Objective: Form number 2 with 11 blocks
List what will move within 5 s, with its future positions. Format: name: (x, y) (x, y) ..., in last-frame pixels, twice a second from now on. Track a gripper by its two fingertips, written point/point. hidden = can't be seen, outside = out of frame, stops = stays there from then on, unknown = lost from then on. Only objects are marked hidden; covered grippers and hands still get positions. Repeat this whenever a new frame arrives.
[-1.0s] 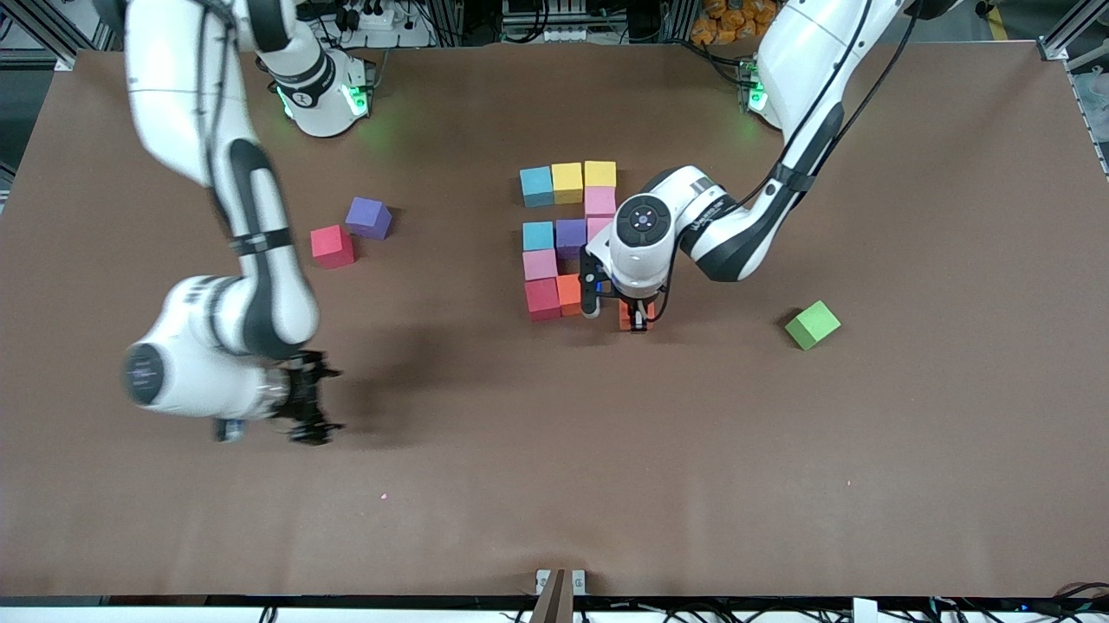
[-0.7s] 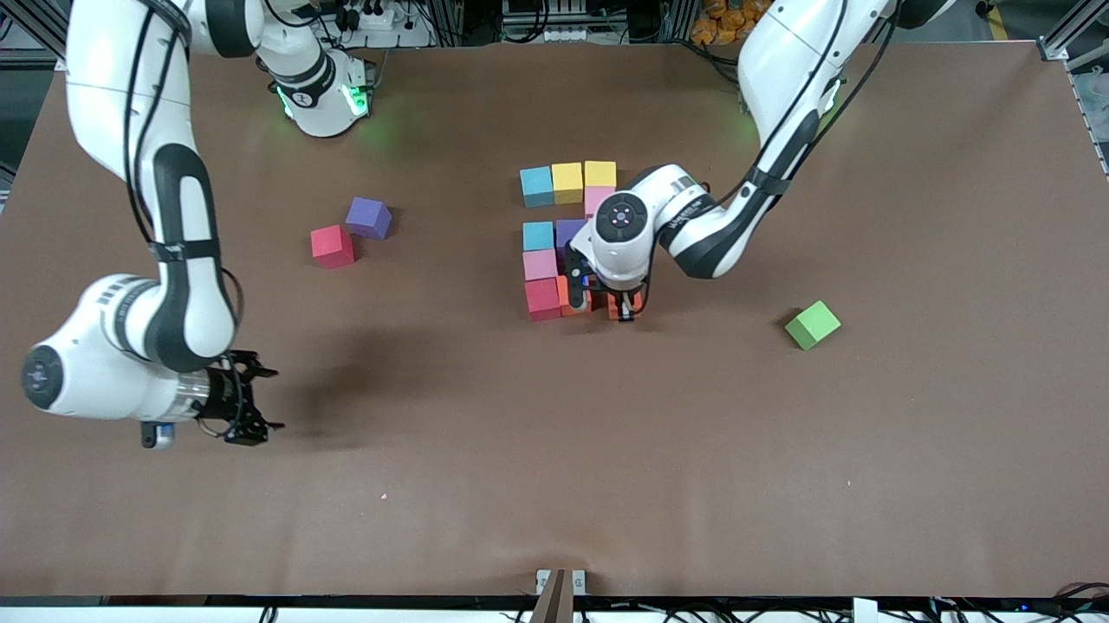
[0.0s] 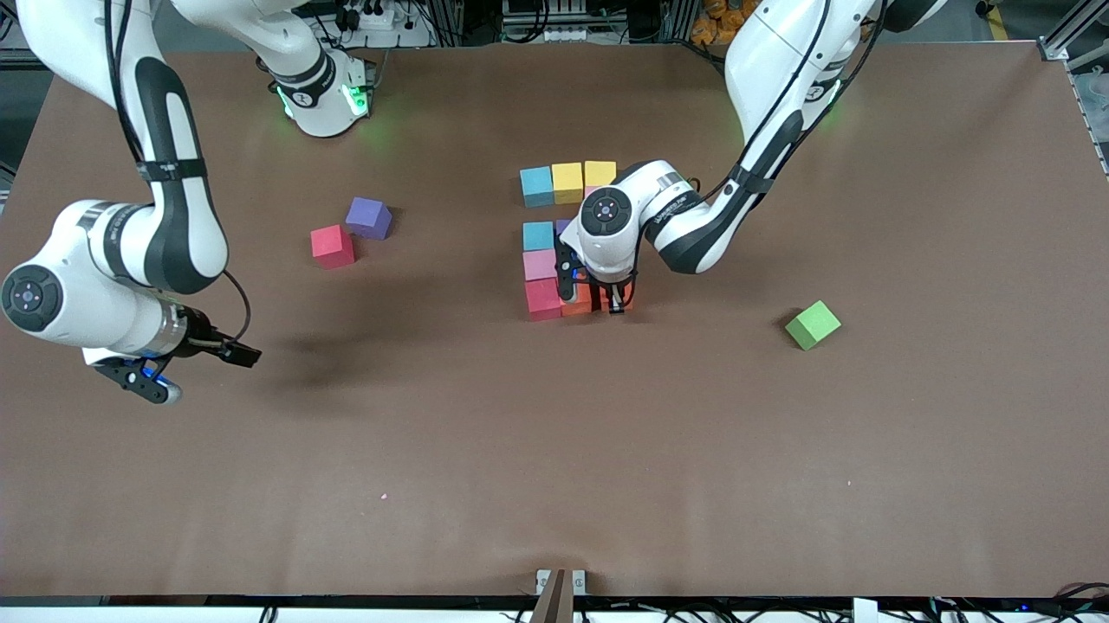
robot's left gripper: (612, 280)/(615, 305) (607, 279)/(609, 305) (601, 281)/(603, 307) (603, 278)/(607, 317) (608, 272)/(613, 315) (629, 269)/(639, 314) (675, 289)/(697, 338) (728, 298)/(763, 348) (775, 313)/(825, 359) (809, 332)/(869, 374) (833, 335)/(900, 370)
robot's right gripper: (215, 334)/(256, 356) (193, 353)/(245, 367) (164, 343)/(223, 349) (162, 301)/(228, 303) (104, 291)/(178, 292) (49, 260)/(130, 258) (72, 262)/(148, 256) (101, 244)/(174, 235) (95, 236)/(169, 227) stops

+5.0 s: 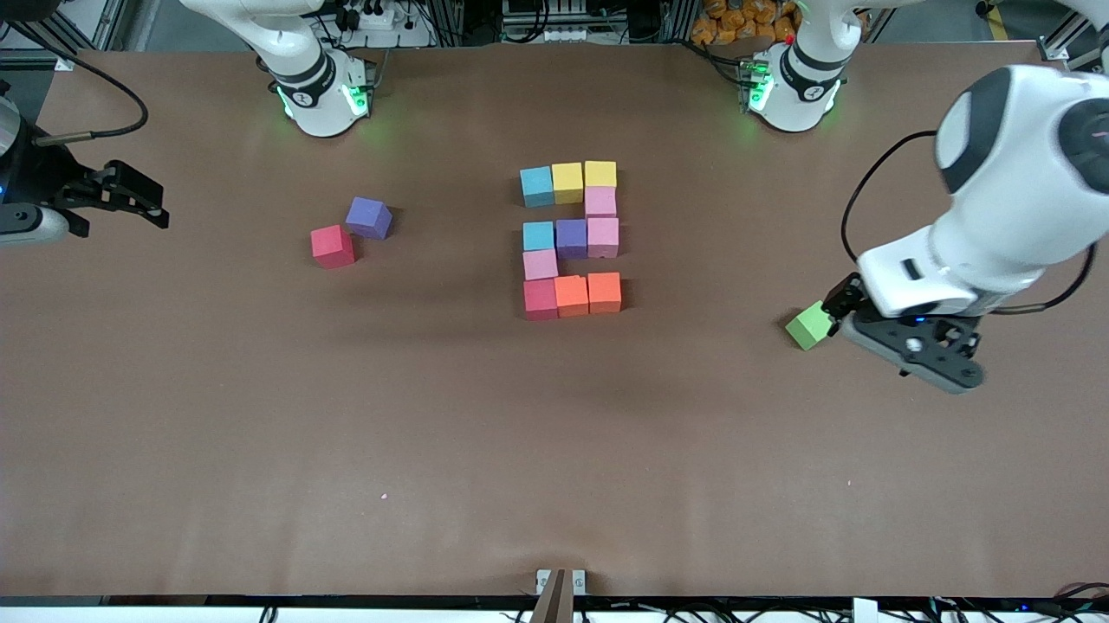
robot's left gripper: (834, 334)/(901, 369) (858, 330)/(930, 350) (870, 298)/(941, 302) (889, 260)/(961, 258) (897, 259)/(967, 255) (922, 261)/(995, 255) (921, 261)/(994, 255) (923, 261)/(996, 256) (922, 253)/(999, 257) (922, 250)/(999, 254) (916, 235)/(990, 240)

